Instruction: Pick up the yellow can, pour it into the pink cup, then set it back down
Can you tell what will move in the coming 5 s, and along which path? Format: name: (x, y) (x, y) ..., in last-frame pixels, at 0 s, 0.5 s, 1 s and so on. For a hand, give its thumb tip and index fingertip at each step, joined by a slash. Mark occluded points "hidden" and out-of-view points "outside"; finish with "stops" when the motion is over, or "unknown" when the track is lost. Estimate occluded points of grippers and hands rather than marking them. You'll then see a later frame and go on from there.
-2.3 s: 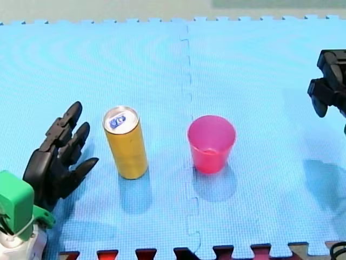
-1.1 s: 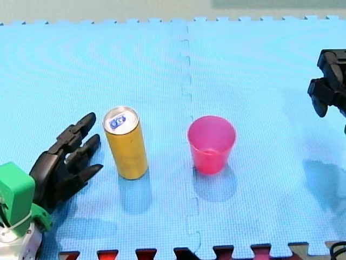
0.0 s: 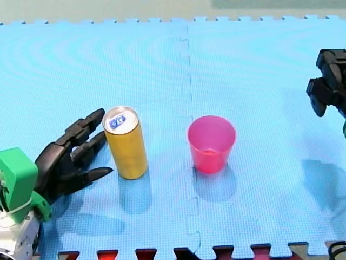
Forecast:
yellow can: (126, 144) (126, 144) (126, 144) (127, 143) (130, 143) (131, 142) (130, 142) (129, 141) (131, 141) (138, 137) (136, 131)
left robot hand: (112, 170)/(103, 109) (117, 173)/(114, 110) (123, 173)/(122, 108) (130, 172)/(132, 104) (136, 171)/(139, 103) (138, 168)/(142, 100) (138, 163)/(141, 97) (139, 159)/(141, 94) (147, 156)/(146, 92) (153, 149)/(146, 100) (147, 141)/(139, 102)

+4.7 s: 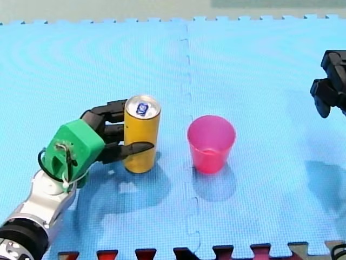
yellow can: (141, 134) (132, 129) (127, 93) (136, 89) (143, 92) (151, 96) (164, 98) (169, 100) (164, 101) (162, 99) (162, 97)
left robot hand: (154, 145)/(145, 105) (143, 138)/(135, 99) (139, 103)/(122, 64) (151, 105)/(139, 60) (160, 115)/(154, 61) (167, 121)/(168, 67) (180, 123)/(186, 68) (184, 126)/(193, 72) (172, 127)/(190, 76) (169, 126)/(188, 77) (170, 125)/(188, 75)
right robot hand: (325, 118)/(334, 88) (324, 118)/(333, 88) (322, 119)/(331, 89) (319, 118)/(328, 88) (317, 117)/(327, 87) (315, 116)/(325, 87) stops

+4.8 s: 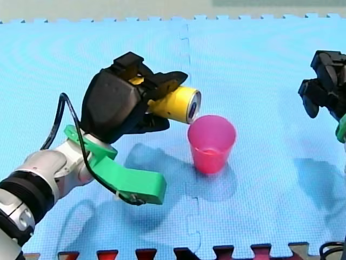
yellow can: (162, 97) (163, 96) (163, 95) (163, 95) (161, 92) (156, 87) (144, 82) (126, 85) (125, 103) (119, 120) (109, 121)
left robot hand: (169, 125)/(188, 76) (170, 124)/(189, 74) (171, 123)/(189, 74) (168, 121)/(189, 76) (167, 118)/(186, 73) (167, 112)/(179, 62) (161, 104)/(158, 49) (146, 100)/(125, 48) (146, 114)/(120, 70) (135, 124)/(109, 96) (122, 124)/(94, 99)

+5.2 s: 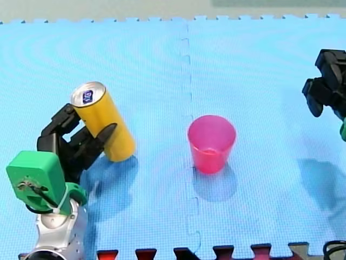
yellow can: (104, 122) (114, 128) (119, 133) (119, 139) (115, 141) (117, 143) (124, 143) (121, 144) (113, 142) (109, 144) (112, 144)
left robot hand: (116, 124)/(88, 101) (129, 134)/(102, 104) (138, 142)/(113, 104) (137, 145)/(112, 110) (131, 146)/(104, 115) (134, 150)/(108, 115) (143, 159)/(121, 113) (139, 158)/(116, 113) (130, 151)/(102, 117) (123, 151)/(94, 121) (127, 153)/(96, 117)
right robot hand: (317, 116)/(327, 87) (318, 117)/(328, 87) (319, 117)/(329, 87) (321, 116)/(330, 86) (322, 115)/(331, 85) (322, 115)/(332, 85) stops

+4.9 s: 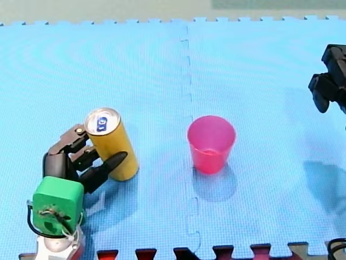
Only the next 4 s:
left robot hand: (127, 153)/(98, 120) (127, 152)/(90, 109) (127, 154)/(76, 103) (128, 155)/(75, 103) (113, 152)/(64, 101) (99, 154)/(56, 102) (90, 155)/(55, 103) (81, 157)/(54, 104) (79, 155)/(53, 103)

